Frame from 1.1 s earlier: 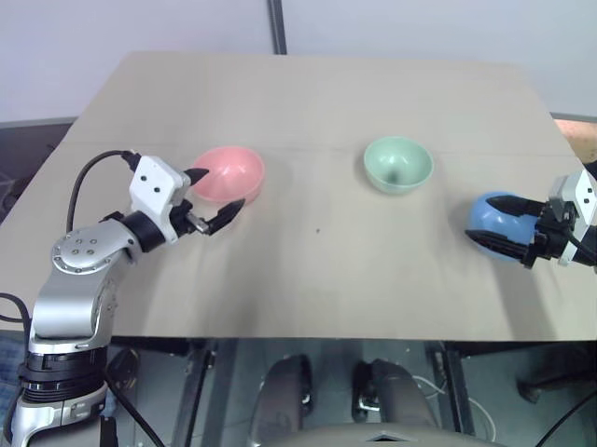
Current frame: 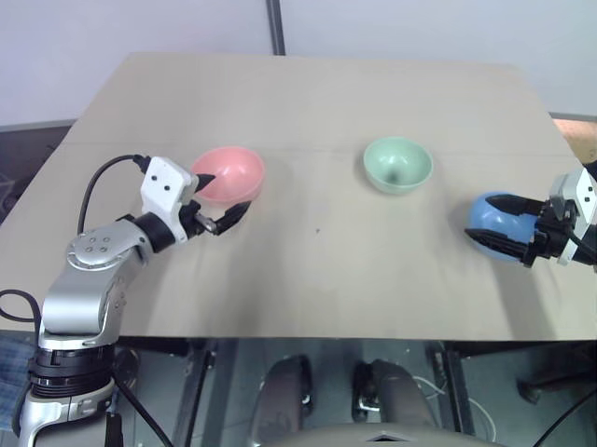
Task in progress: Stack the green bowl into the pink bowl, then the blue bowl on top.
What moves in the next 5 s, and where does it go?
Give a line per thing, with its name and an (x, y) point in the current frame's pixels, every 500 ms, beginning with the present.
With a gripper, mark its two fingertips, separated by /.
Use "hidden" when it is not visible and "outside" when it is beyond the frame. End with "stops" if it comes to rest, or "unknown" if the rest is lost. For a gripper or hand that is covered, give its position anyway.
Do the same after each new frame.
pink bowl: (228, 176) (228, 176) (228, 176) (228, 175) (258, 174) (304, 188) (323, 199) stops
green bowl: (397, 165) (397, 165) (397, 165) (397, 165) (397, 165) (397, 165) (397, 165) (397, 165) (395, 164) (390, 164) (376, 151)
left gripper: (216, 176)/(252, 201) (224, 179)/(257, 202) (232, 182)/(263, 204) (245, 191)/(268, 211) (276, 193)/(287, 204) (317, 207)/(323, 221) (333, 206)/(337, 238) (295, 177)/(310, 213) (265, 164)/(287, 196) (260, 166)/(281, 201) (266, 170)/(287, 206)
right gripper: (485, 198)/(464, 231) (479, 195)/(458, 226) (471, 190)/(451, 221) (451, 188)/(436, 226) (451, 189)/(436, 227) (453, 188)/(436, 226) (454, 188)/(437, 224) (442, 175)/(420, 208) (414, 172)/(394, 201) (385, 180)/(372, 203) (366, 172)/(357, 182)

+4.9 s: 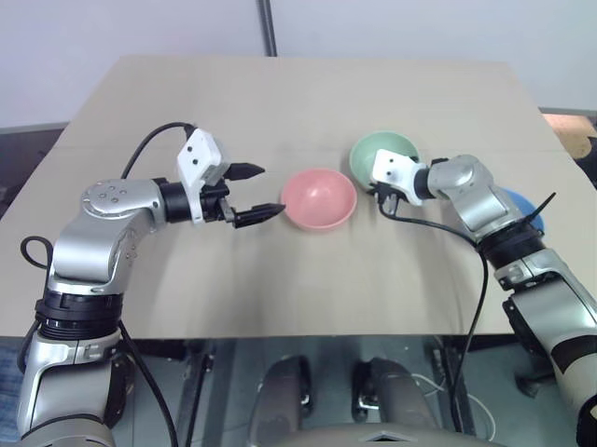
green bowl: (384, 162) (343, 108) (318, 197) stops
blue bowl: (504, 222) (504, 222) (504, 222) (504, 222) (506, 222) (518, 224) (515, 223) (506, 218) (410, 181) (317, 170) (318, 187)
left gripper: (266, 170)/(286, 206) (268, 170)/(288, 206) (272, 174)/(292, 210) (272, 175)/(292, 210) (307, 167)/(321, 209) (321, 162)/(333, 205) (326, 164)/(336, 207) (323, 165)/(333, 208) (282, 156)/(298, 198) (236, 146)/(258, 186) (211, 150)/(236, 190)
right gripper: (375, 183)/(366, 192) (331, 132)/(322, 144) (302, 182)/(295, 210) (346, 170)/(333, 211) (446, 201)/(420, 227) (479, 186)/(448, 210) (485, 230)/(463, 250) (473, 223)/(464, 232) (389, 201)/(379, 210) (309, 197)/(299, 208) (302, 193)/(287, 218)

